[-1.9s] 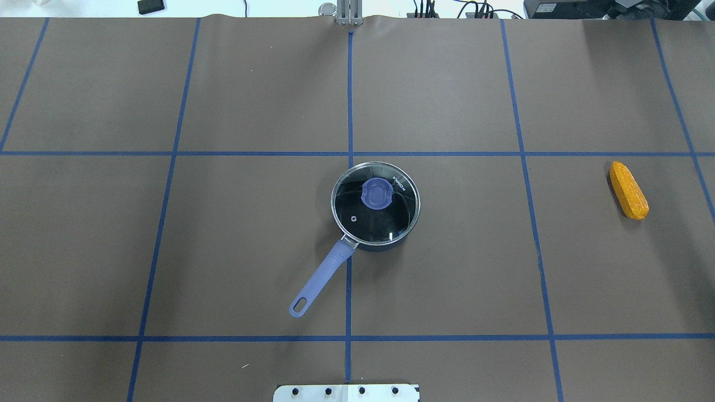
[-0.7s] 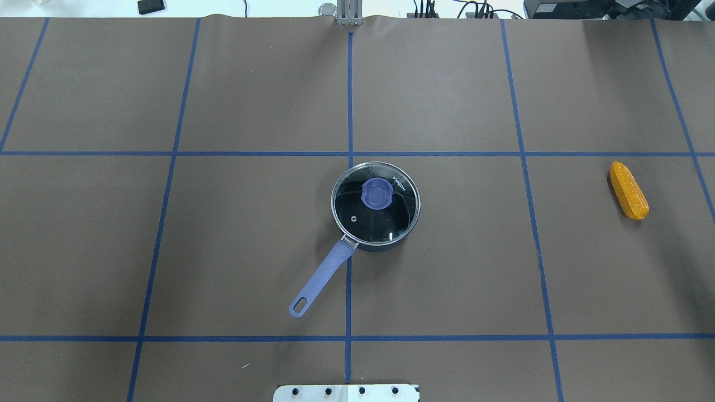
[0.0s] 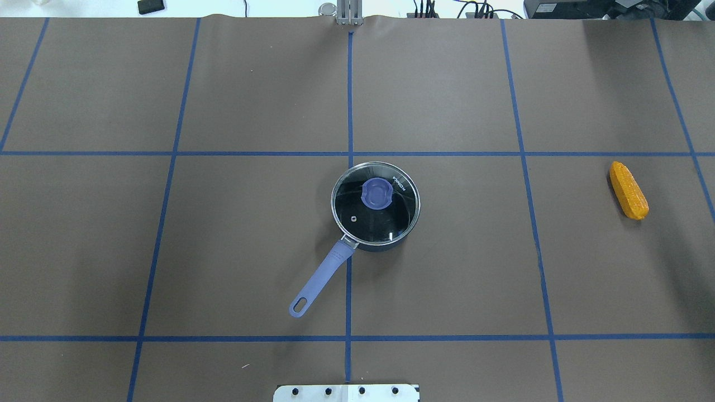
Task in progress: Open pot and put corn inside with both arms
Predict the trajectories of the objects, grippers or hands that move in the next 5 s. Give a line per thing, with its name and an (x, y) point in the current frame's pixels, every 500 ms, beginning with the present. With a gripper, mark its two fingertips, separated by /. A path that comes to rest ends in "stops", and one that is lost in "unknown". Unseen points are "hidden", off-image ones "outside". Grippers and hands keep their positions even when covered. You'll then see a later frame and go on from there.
glass lid with blue knob: (375, 203) (375, 203) (375, 203) (375, 203) (375, 203) (375, 203) (375, 203) (375, 202) (374, 198) (366, 193) (268, 187)
robot's left gripper: outside outside (70, 118)/(117, 117) (212, 151)/(258, 145) (309, 179)/(356, 173) (348, 184)/(396, 178) (351, 197)/(397, 193) (357, 200)/(395, 197) (363, 199)/(393, 198) (351, 187)/(382, 187) (254, 178)/(285, 182)
robot's right gripper: outside outside (711, 137)/outside (707, 140)/outside stops

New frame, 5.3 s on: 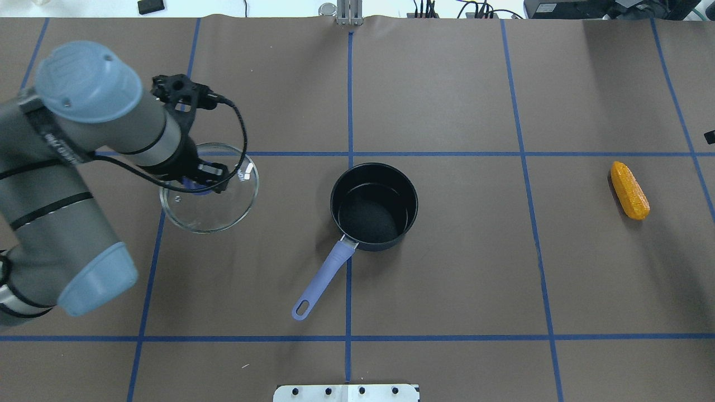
glass lid with blue knob: (209, 188) (105, 214) (45, 240) (42, 252) (39, 262) (41, 264) stops
robot's left gripper: (191, 181)/(221, 189) (78, 204)/(106, 218) (22, 232)/(47, 247) (19, 248)/(42, 260) (16, 257)/(39, 269) (17, 261)/(40, 273) (10, 256)/(43, 274) outside/(26, 251) outside outside outside
robot's right gripper: (700, 141)/outside (699, 141)/outside (698, 141)/outside (697, 142)/outside (695, 142)/outside (694, 143)/outside (692, 143)/outside (688, 144)/outside (680, 148)/outside (646, 164)/(683, 155) (613, 200)/(649, 192)

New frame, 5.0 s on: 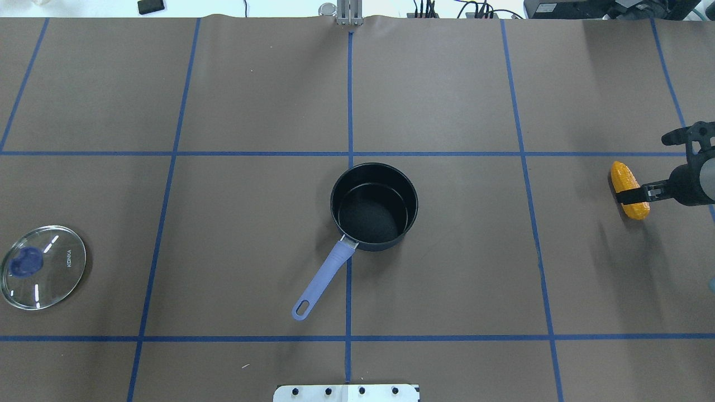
yellow corn cob: (629, 190) (629, 190) (618, 183) (566, 155) (455, 151) (380, 176) (372, 214) (361, 216) stops
robot's right gripper: (613, 200)/(649, 192) (608, 196)/(641, 188) (598, 184)/(614, 181) (543, 153)/(559, 149) (436, 147)/(453, 145) (363, 168)/(381, 168) (361, 177)/(394, 175) (386, 144)/(429, 141) (489, 97)/(527, 85) (613, 115)/(647, 102) outside

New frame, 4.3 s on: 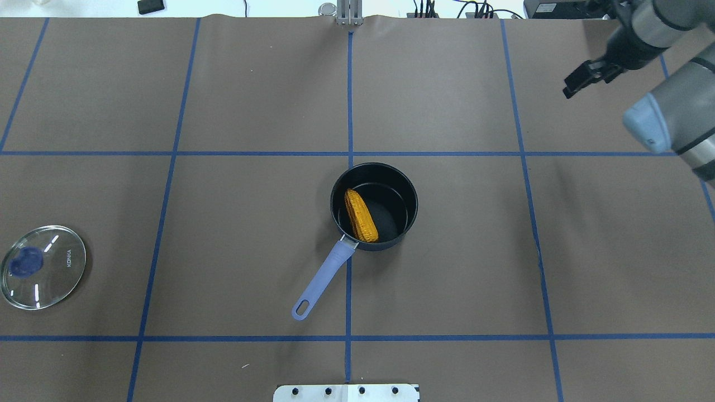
robot's right gripper: (564, 100)/(598, 86) (688, 143)/outside outside outside outside outside outside outside outside outside outside

